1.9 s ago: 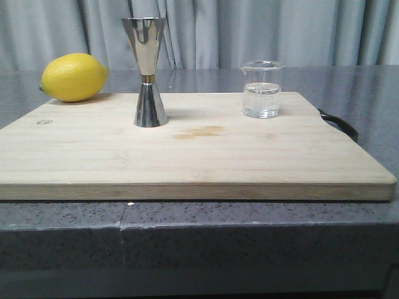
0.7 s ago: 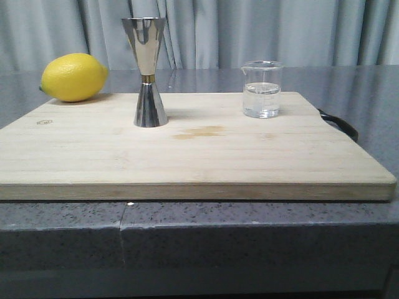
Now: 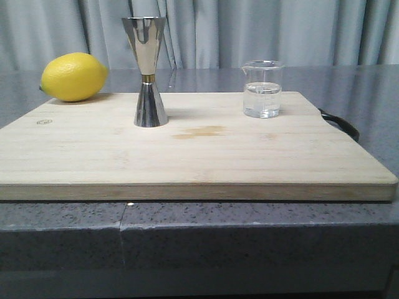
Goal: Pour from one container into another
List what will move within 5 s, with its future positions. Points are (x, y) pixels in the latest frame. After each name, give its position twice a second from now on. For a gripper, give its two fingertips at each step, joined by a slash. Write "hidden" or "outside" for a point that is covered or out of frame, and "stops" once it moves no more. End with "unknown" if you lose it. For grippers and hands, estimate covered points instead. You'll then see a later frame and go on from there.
steel double-cone jigger: (147, 72) (147, 72) (147, 72) (147, 72) (147, 72) (147, 72) (147, 72) (147, 72) (147, 72) (148, 70) (152, 43)
robot's left gripper: outside outside outside/(11, 22) (79, 50)/(117, 49) (113, 78)/(151, 78) (134, 90)/(170, 88) (144, 98)/(176, 98) (145, 85)/(177, 84) (151, 84)/(182, 85) (162, 82)/(171, 82) (171, 40)/(181, 39)
robot's right gripper: outside outside outside (331, 50)/(365, 47) (342, 76)/(377, 73) (337, 87)/(372, 84) (335, 86)/(369, 83) (335, 86)/(369, 83) (335, 85)/(369, 82) (330, 78)/(363, 74) (286, 87)/(319, 80)

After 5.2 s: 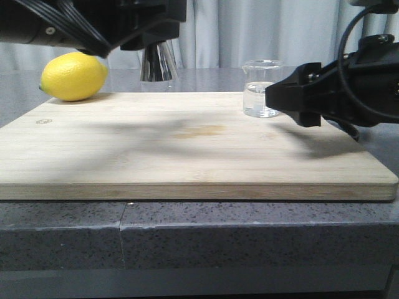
steel double-cone jigger: (154, 26) (153, 28) (153, 29) (153, 29) (154, 30) (158, 33) (166, 41) (170, 43) (169, 46) (169, 50) (168, 51)
small glass beaker: (262, 89) (262, 89) (262, 89) (264, 88) (264, 74) (257, 17) hidden hidden hidden hidden hidden
robot's left gripper: (168, 27)/(179, 25) (167, 29)/(178, 28) (168, 30)/(178, 29) (168, 30)/(178, 29) (168, 31)/(178, 29) (177, 34)/(188, 33) (183, 43)/(193, 42) (186, 44)/(197, 43) (186, 52)/(197, 51) stops
robot's right gripper: (274, 94)/(312, 85) (251, 89)/(288, 80) (240, 91)/(275, 82) (245, 90)/(269, 84) (244, 86)/(268, 80) outside outside outside outside outside outside

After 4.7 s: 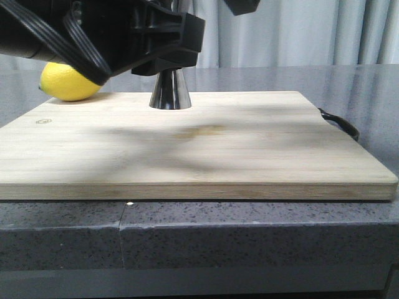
small glass beaker: hidden hidden hidden hidden hidden hidden hidden hidden hidden (265, 44) (256, 84)
robot's right gripper: outside outside outside outside outside outside outside outside outside (247, 52)/(267, 45) (235, 88)/(253, 81)

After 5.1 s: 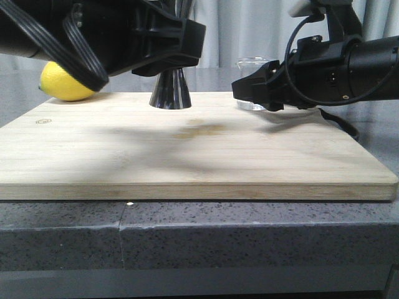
steel double-cone jigger: (169, 51) (169, 51) (153, 39) (129, 53) (105, 66) (84, 77) (80, 78) stops
robot's left gripper: (190, 52)/(200, 53) (190, 52)/(200, 53) (173, 44)/(183, 44) (125, 55)/(135, 55) (112, 84)/(121, 84) (100, 86)/(109, 87) (97, 87)/(106, 87) (95, 86)/(105, 86) stops
robot's right gripper: (235, 88)/(253, 81) (234, 79)/(262, 71) outside outside outside outside stops

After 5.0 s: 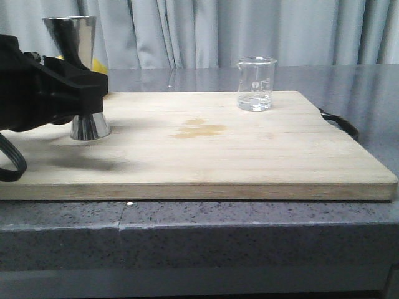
robot's left gripper: (93, 86)/(106, 86) (88, 86)/(111, 86) (81, 86)/(114, 86) (64, 88)/(98, 87) (26, 43)/(59, 34) outside outside outside outside outside outside

